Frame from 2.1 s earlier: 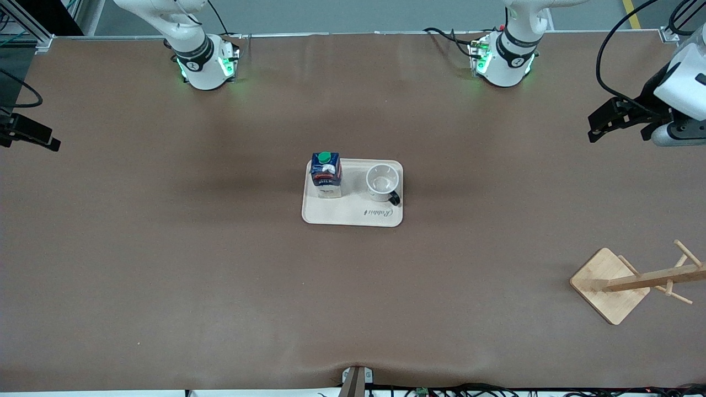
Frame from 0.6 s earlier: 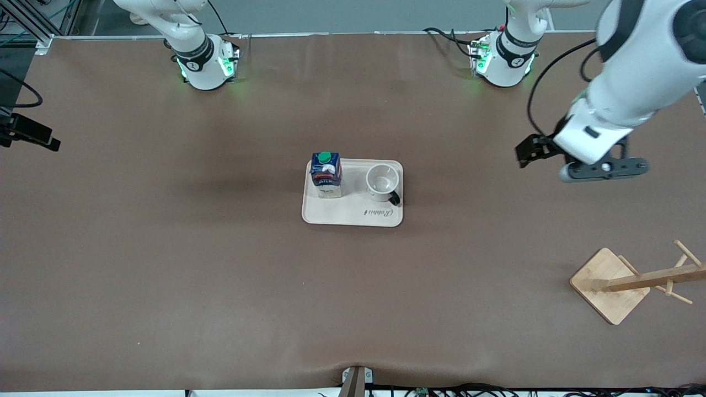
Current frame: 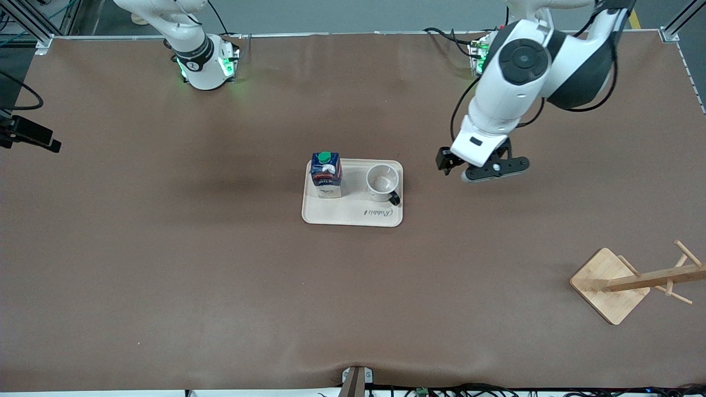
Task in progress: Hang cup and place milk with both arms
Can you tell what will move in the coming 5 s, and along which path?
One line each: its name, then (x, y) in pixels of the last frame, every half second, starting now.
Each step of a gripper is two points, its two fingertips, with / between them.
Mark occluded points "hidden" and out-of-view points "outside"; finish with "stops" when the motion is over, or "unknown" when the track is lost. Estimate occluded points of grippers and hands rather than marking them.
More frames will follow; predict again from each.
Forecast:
blue milk carton: (327, 174) (327, 174) (327, 174) (327, 174) (327, 174) (327, 174) (327, 174) (327, 174) (327, 174) (328, 175) (309, 174)
white smiley cup with black handle: (383, 182) (383, 182) (383, 182) (381, 182) (380, 182) (395, 192) (428, 206) (475, 219) (525, 230) (573, 230) (612, 221)
robot's left gripper: (446, 172)/(477, 166) (407, 178)/(432, 169) (390, 178)/(412, 167) (382, 178)/(399, 169) (388, 176)/(390, 175) (402, 183)/(403, 182) (445, 200)/(446, 199) (492, 215)/(494, 214) (540, 227)/(542, 227) (595, 232)/(597, 232) (640, 224)/(642, 224)
robot's right gripper: (13, 144)/(57, 148) (20, 160)/(64, 163) (45, 170)/(87, 172) (72, 177)/(110, 178) (117, 167)/(151, 173) (177, 159)/(214, 161) (252, 157)/(287, 162) (310, 161)/(343, 165) (309, 159)/(340, 163) (320, 161)/(342, 165) (300, 158)/(320, 164)

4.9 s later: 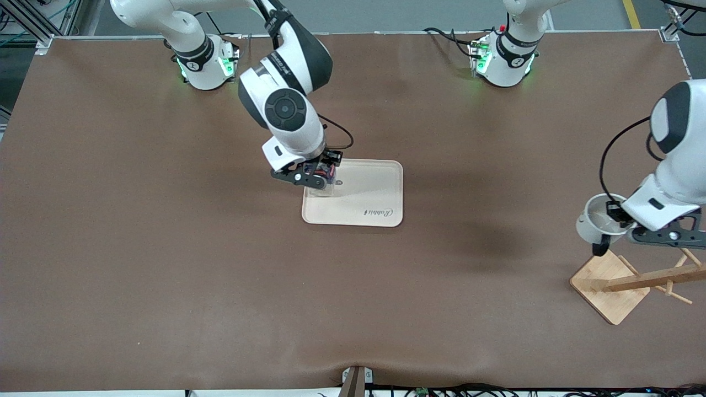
blue milk carton: (321, 174) (272, 173) (210, 185) (147, 197) stops
white smiley cup with black handle: (601, 222) (644, 221) (658, 223) (668, 225) (672, 228) (665, 244) (659, 260) (660, 254) stops
robot's left gripper: (623, 224)/(625, 224) (671, 225)/(674, 226) (685, 227)/(688, 228) (690, 229)/(693, 229) (693, 232)/(695, 232) (698, 238)/(702, 238) (682, 235)/outside (656, 213)/(701, 210) (650, 199)/(699, 196) (634, 187)/(684, 186) (609, 142)/(661, 142)
robot's right gripper: (308, 158)/(329, 163) (260, 161)/(278, 168) (172, 176)/(192, 181) (117, 190)/(136, 194) (116, 187)/(133, 191) (112, 185)/(137, 190) (89, 186)/(121, 191) (23, 204)/(64, 208) (24, 169)/(68, 170) (26, 154)/(70, 154) (13, 138)/(60, 137)

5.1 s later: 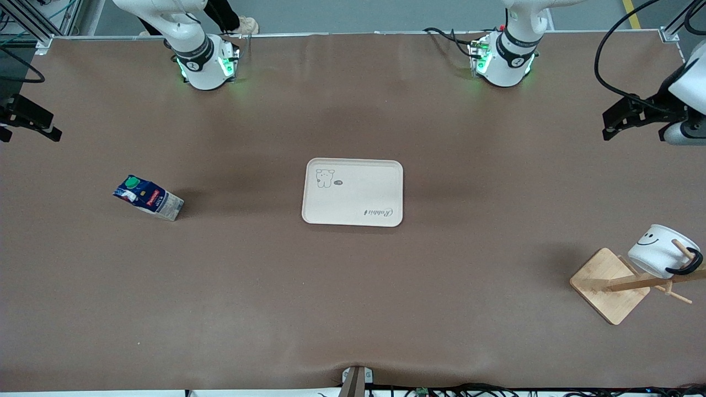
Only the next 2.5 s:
robot's left gripper: (605, 137)/(656, 137) (592, 122)/(642, 122) (589, 125)/(638, 126) (586, 132)/(635, 133) (586, 129)/(635, 130) (589, 126)/(637, 126)

